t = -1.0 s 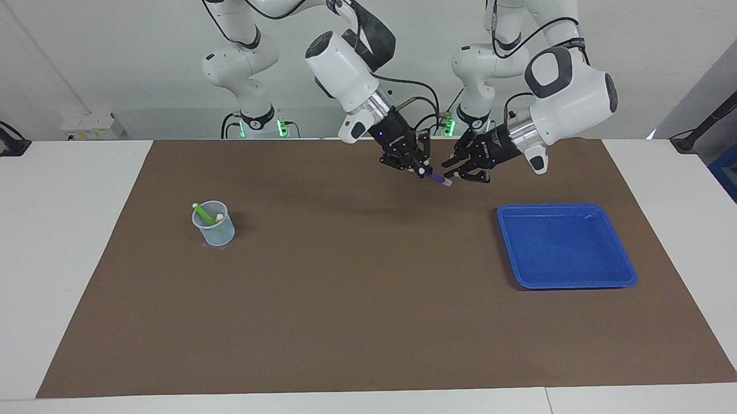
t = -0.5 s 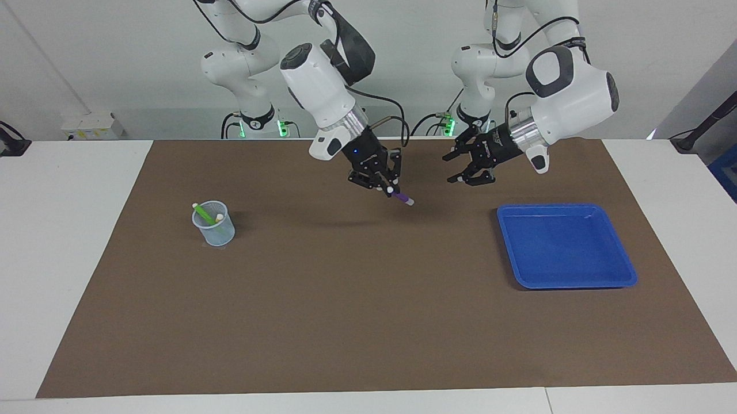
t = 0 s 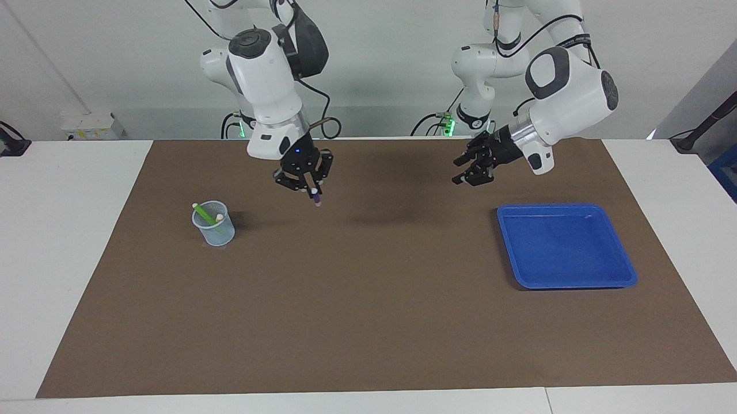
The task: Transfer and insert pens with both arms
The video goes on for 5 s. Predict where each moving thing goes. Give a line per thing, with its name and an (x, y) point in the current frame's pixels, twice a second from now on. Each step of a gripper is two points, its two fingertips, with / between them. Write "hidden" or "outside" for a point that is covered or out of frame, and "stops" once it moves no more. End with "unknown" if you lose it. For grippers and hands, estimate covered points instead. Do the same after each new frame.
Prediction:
purple pen: (316, 194) (225, 184) (212, 208) (212, 221) stops
robot's left gripper: (458, 183)/(462, 167) (502, 184)/(520, 180) (528, 173)/(560, 171) (541, 171)/(574, 169) (545, 167)/(579, 166) (546, 139)/(585, 138) (550, 142)/(587, 141) (551, 149)/(589, 148) stops
robot's right gripper: (299, 195)/(306, 192) (219, 188)/(226, 185) (210, 206)/(216, 202) (204, 213)/(211, 210) (192, 215)/(220, 201) (184, 213)/(221, 197) (187, 209)/(225, 192) (202, 206)/(241, 191) (220, 201)/(257, 185) (186, 166)/(226, 152) (174, 142)/(217, 128)

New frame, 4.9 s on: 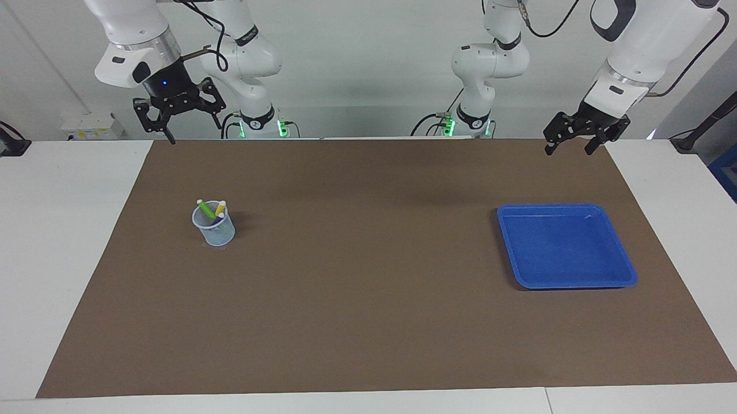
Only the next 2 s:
robot's right gripper: (174, 141)/(217, 128) (178, 146)/(220, 132) (179, 158)/(221, 143) stops

